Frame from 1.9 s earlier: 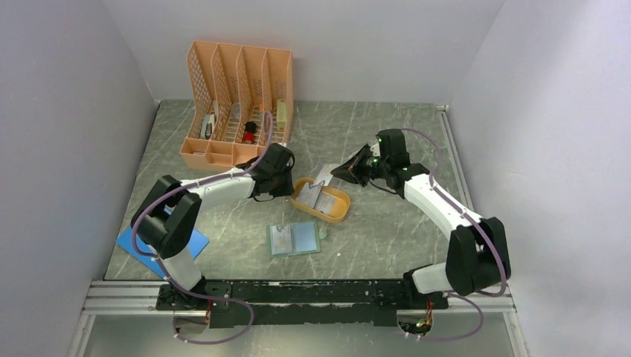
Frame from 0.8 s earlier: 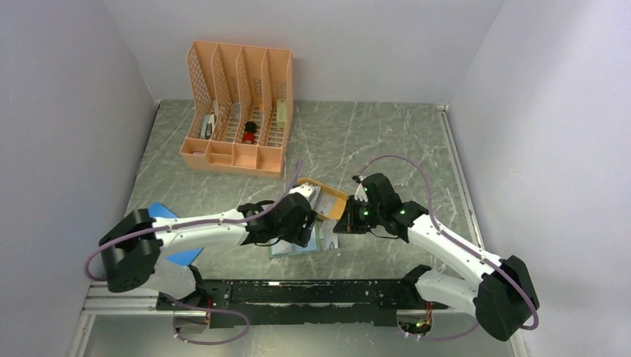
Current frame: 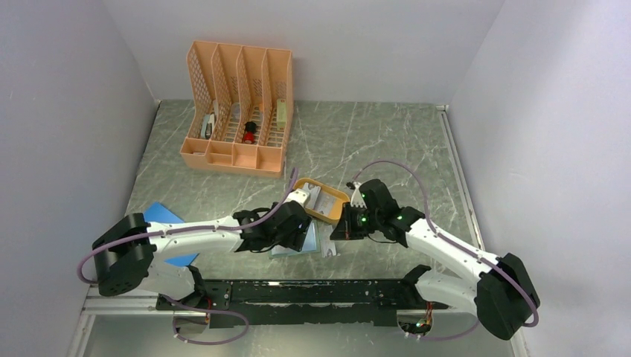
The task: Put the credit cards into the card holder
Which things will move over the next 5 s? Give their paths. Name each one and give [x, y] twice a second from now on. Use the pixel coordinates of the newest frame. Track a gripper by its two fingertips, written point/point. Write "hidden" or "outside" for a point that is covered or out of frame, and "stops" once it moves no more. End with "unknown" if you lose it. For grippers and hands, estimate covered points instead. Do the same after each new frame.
white credit card: [328, 243] [326, 250] [322, 253] [321, 253] [327, 251] [330, 251] [321, 252] [315, 253] [309, 253] [298, 248] [300, 244]
robot's left gripper: [284, 231]/[303, 240] [281, 229]/[299, 236] [275, 232]/[294, 239] [278, 235]/[299, 243] [293, 231]/[310, 239] [300, 234]/[301, 234] [300, 233]/[300, 233] [299, 234]/[300, 234] [288, 234]/[299, 238] [278, 227]/[292, 230] [270, 233]/[277, 235]
robot's right gripper: [331, 237]/[331, 237] [328, 245]/[329, 245] [325, 246]/[325, 246] [324, 246]/[324, 246] [330, 246]/[330, 246] [333, 245]/[333, 245] [324, 246]/[325, 246] [318, 248]/[318, 248] [311, 245]/[311, 245] [300, 240]/[300, 240] [302, 232]/[302, 232]

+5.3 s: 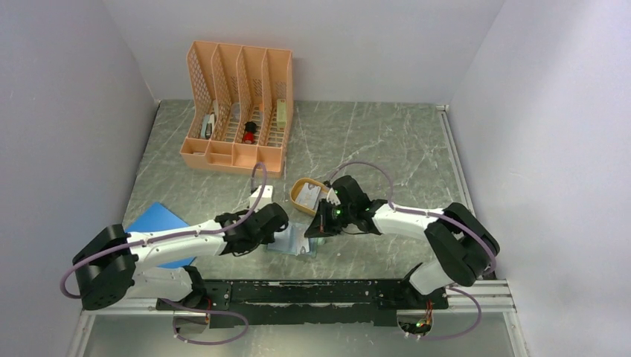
white credit card: [301, 242] [299, 242] [299, 244] [298, 243] [296, 241] [294, 238] [292, 236] [287, 236] [283, 237] stops
robot's left gripper: [262, 230]/[270, 230] [254, 239]/[260, 238] [256, 239]/[261, 239] [257, 239]/[262, 239] [259, 239]/[263, 239] [260, 239]/[264, 239] [261, 239]/[265, 239] [261, 239]/[265, 239] [262, 241]/[266, 240] [263, 242]/[266, 242] [255, 242]/[265, 241]
robot's right gripper: [306, 235]/[306, 235] [302, 235]/[302, 235] [304, 237]/[304, 237] [302, 237]/[302, 237] [299, 234]/[300, 234] [299, 231]/[299, 231] [297, 231]/[298, 231] [290, 231]/[290, 232] [284, 232]/[292, 234] [278, 233]/[286, 235] [287, 221]/[302, 222]

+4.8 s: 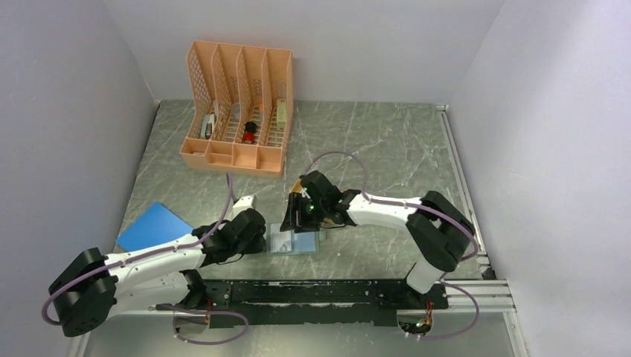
robot's left gripper: [259, 243]/[265, 242] [250, 238]/[261, 237] [246, 238]/[257, 236] [247, 242]/[257, 241] [252, 244]/[261, 243] [271, 243]/[275, 243] [262, 243]/[267, 243] [245, 234]/[256, 231] [241, 227]/[257, 223] [254, 233]/[272, 231] [260, 237]/[278, 235]
robot's right gripper: [281, 229]/[294, 230] [314, 228]/[327, 228] [323, 237]/[329, 237] [325, 231]/[326, 231] [324, 230]/[327, 229] [313, 221]/[314, 221] [284, 233]/[284, 233] [265, 248]/[272, 245] [276, 227]/[287, 220] [295, 242]/[299, 240] [286, 247]/[293, 244]

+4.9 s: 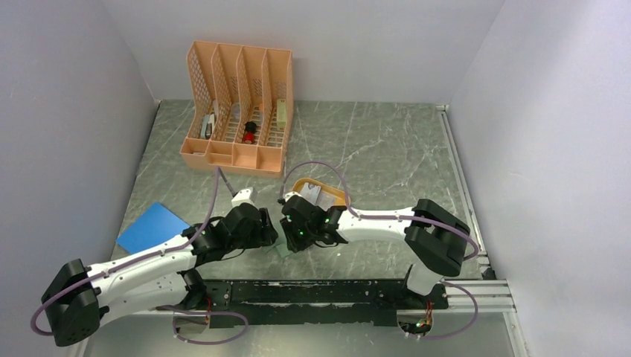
green card holder: [287, 240] [286, 238] [283, 238] [279, 238] [278, 237] [278, 235] [273, 201] [288, 160] [297, 141] [305, 136] [313, 134]
robot's left gripper: [259, 236]/[277, 234] [263, 242]/[275, 241] [270, 239]/[271, 239] [267, 240]/[268, 240] [267, 240]/[267, 240] [267, 240]/[267, 240] [248, 228]/[272, 224] [241, 165]/[264, 161] [279, 151]/[304, 149] [287, 149]/[310, 143] [279, 129]/[296, 116]
robot's right gripper: [288, 247]/[294, 244] [284, 247]/[291, 243] [282, 247]/[289, 243] [291, 239]/[305, 238] [282, 244]/[293, 245] [281, 246]/[286, 247] [283, 226]/[284, 226] [303, 176]/[306, 174] [316, 160]/[318, 158] [317, 158]/[320, 156] [328, 148]/[331, 146]

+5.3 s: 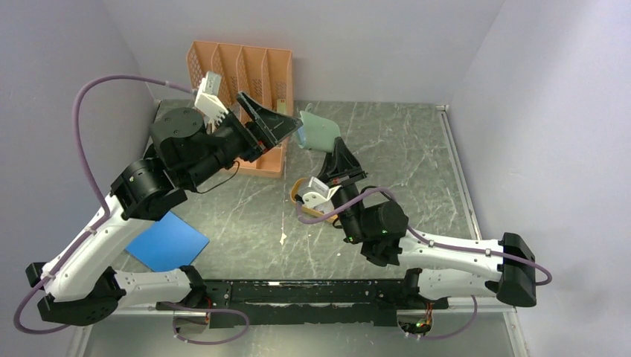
green card holder: [318, 132] [317, 132] [313, 134] [302, 139] [283, 170] [279, 202] [290, 204] [294, 191] [300, 166] [301, 159] [303, 158]
robot's left gripper: [281, 135]/[300, 121] [284, 145]/[303, 131] [300, 140]/[310, 135] [301, 142]/[303, 141] [265, 172]/[267, 175] [268, 206]/[267, 211] [286, 204]/[286, 208] [286, 181]/[285, 216] [279, 163]/[279, 194] [304, 156]/[303, 170] [301, 159]/[301, 161]
robot's right gripper: [333, 139]/[336, 137] [332, 137]/[335, 136] [328, 137]/[331, 136] [304, 155]/[329, 134] [305, 175]/[327, 140] [307, 225]/[299, 189] [302, 217]/[294, 201] [303, 195]/[302, 191] [302, 173]/[301, 169] [303, 165]/[303, 162] [304, 165]/[304, 162]

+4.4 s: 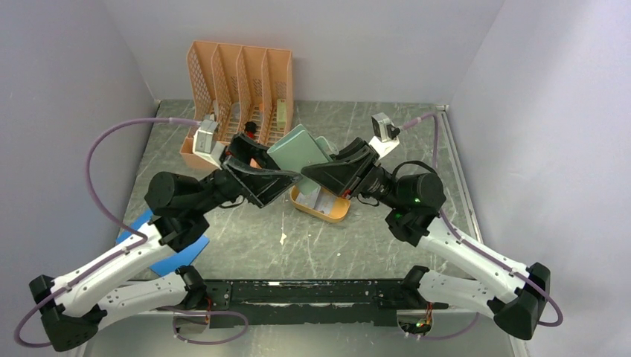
green card holder: [301, 159] [303, 158] [303, 158] [302, 160] [295, 163] [290, 167] [290, 169] [289, 171] [291, 170] stops
robot's left gripper: [301, 156]/[300, 173] [303, 159]/[303, 161] [294, 153]/[295, 159] [303, 159]/[303, 160] [285, 152]/[286, 153] [288, 168]/[290, 168] [286, 168]/[287, 169] [287, 169]/[288, 170] [287, 168]/[288, 168] [291, 166]/[293, 167] [292, 166]/[294, 167]
robot's right gripper: [303, 166]/[302, 163] [305, 164]/[304, 161] [308, 167]/[307, 164] [306, 166]/[305, 163] [332, 164]/[342, 150] [318, 162]/[330, 154] [318, 162]/[323, 158] [317, 159]/[318, 159] [317, 163]/[318, 163] [311, 168]/[311, 168] [307, 166]/[307, 166]

